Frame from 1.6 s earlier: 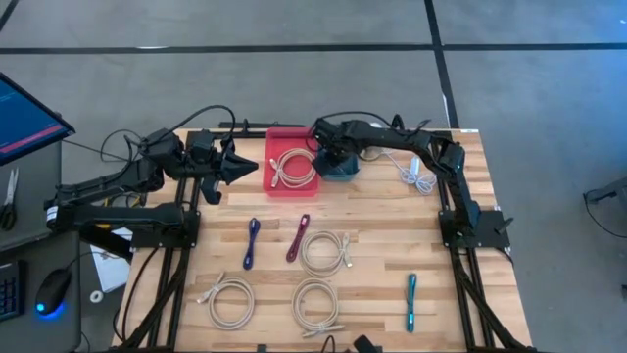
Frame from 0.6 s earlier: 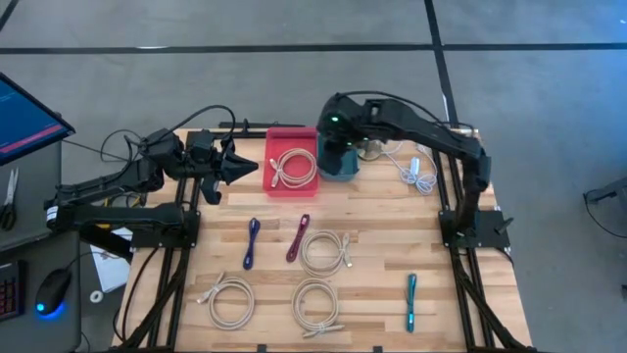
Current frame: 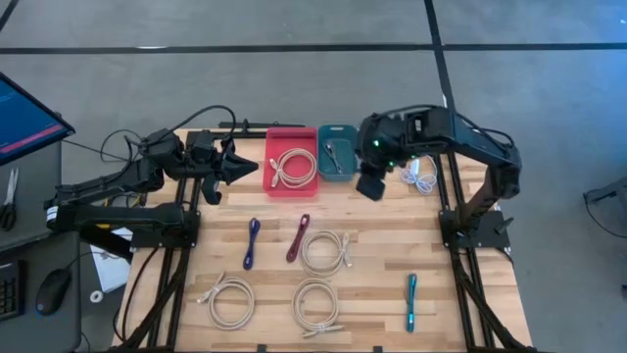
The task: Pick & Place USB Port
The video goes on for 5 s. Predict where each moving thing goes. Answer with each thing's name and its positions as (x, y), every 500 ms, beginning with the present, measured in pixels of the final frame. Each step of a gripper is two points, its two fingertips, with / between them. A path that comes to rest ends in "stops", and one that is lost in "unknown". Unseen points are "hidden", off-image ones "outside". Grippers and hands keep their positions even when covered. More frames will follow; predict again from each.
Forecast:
robot's left gripper: (258, 166)/(258, 166) (258, 166)/(258, 166) (258, 167)/(258, 168) (268, 174)/(268, 175) stops
robot's right gripper: (357, 170)/(359, 166) (364, 190)/(365, 184) (379, 180)/(382, 176) (379, 188)/(381, 184) (367, 200)/(369, 196) (354, 225)/(354, 220) (348, 239)/(347, 233) (333, 261)/(331, 248) (333, 267)/(332, 256) (334, 270)/(333, 260) (333, 272)/(332, 265)

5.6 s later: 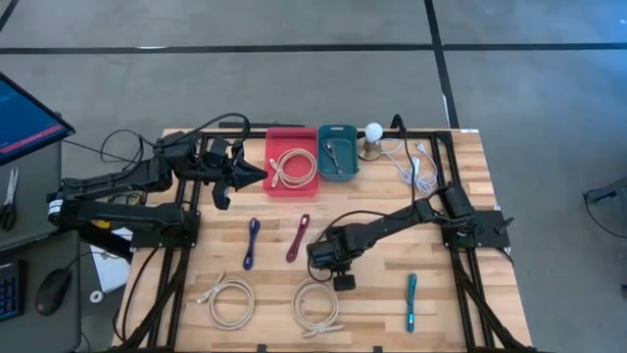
coiled beige cable: (327, 251) (318, 231) (304, 194) (298, 165) (298, 158) (296, 162) (295, 165) stops
robot's right gripper: (334, 268)/(334, 267) (322, 252)/(322, 252) (309, 212)/(309, 211) (294, 177)/(294, 177) (290, 175)/(290, 175) (285, 176)/(285, 176) (284, 176)/(285, 175) (284, 171)/(286, 167) (309, 159)/(311, 155) (349, 181)/(350, 176) (371, 218)/(372, 214)

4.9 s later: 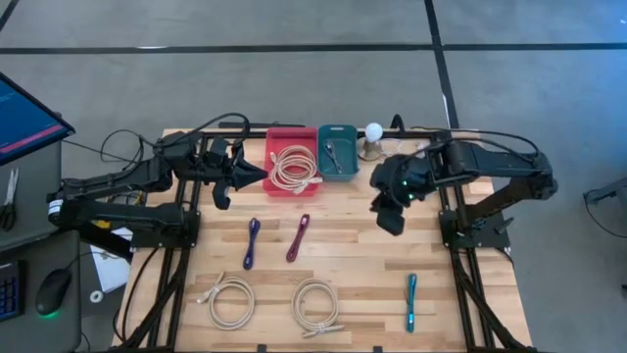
robot's right gripper: (370, 210)/(371, 206) (393, 244)/(395, 239) (398, 256)/(401, 252) (416, 270)/(422, 267) (407, 288)/(420, 284) (408, 297)/(420, 295) (409, 296)/(420, 294) (401, 303)/(411, 301) (405, 305)/(406, 304) (406, 298)/(406, 297) (387, 269)/(388, 269)

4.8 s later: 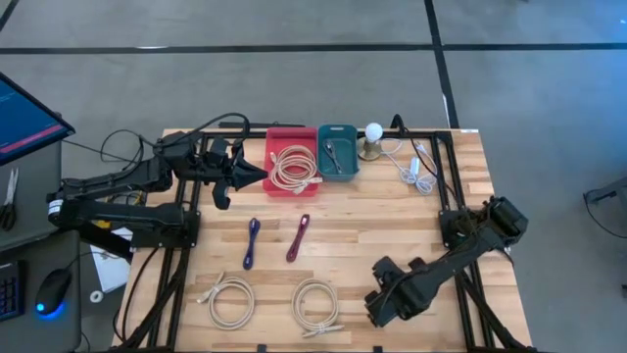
teal USB cable: hidden (391, 238) (382, 223) (368, 196) (354, 170) (341, 159) (334, 152) (333, 148) (334, 151) (335, 155) (336, 157)
robot's right gripper: (394, 285)/(394, 284) (391, 242)/(392, 241) (379, 212)/(379, 211) (354, 186)/(354, 185) (343, 163)/(344, 163) (330, 158)/(330, 157) (326, 152)/(326, 152) (330, 142)/(331, 141) (330, 150)/(331, 150) (325, 151)/(331, 148) (325, 149)/(328, 144)

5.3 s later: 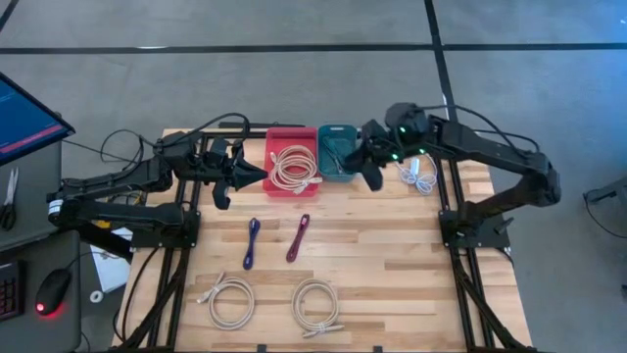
robot's right gripper: (340, 166)/(341, 160) (347, 215)/(346, 208) (332, 248)/(332, 242) (335, 264)/(336, 258) (336, 284)/(342, 275) (329, 314)/(337, 304) (325, 308)/(333, 299) (329, 313)/(335, 305) (327, 306)/(332, 299) (328, 296)/(333, 290) (329, 295)/(333, 289)

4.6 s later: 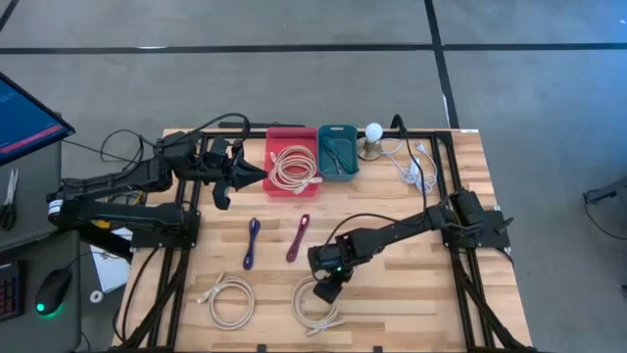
coiled beige cable: (315, 305) (315, 305) (315, 305) (321, 308) (318, 299) (309, 258) (300, 203) (292, 158) stops
robot's right gripper: (328, 294)/(333, 288) (328, 296)/(332, 289) (328, 296)/(332, 289) (331, 293)/(333, 291) (327, 286)/(328, 286) (318, 233)/(318, 233) (317, 171)/(318, 170) (302, 147)/(302, 147) (300, 144)/(300, 144) (300, 144)/(302, 142) (283, 149)/(285, 147)

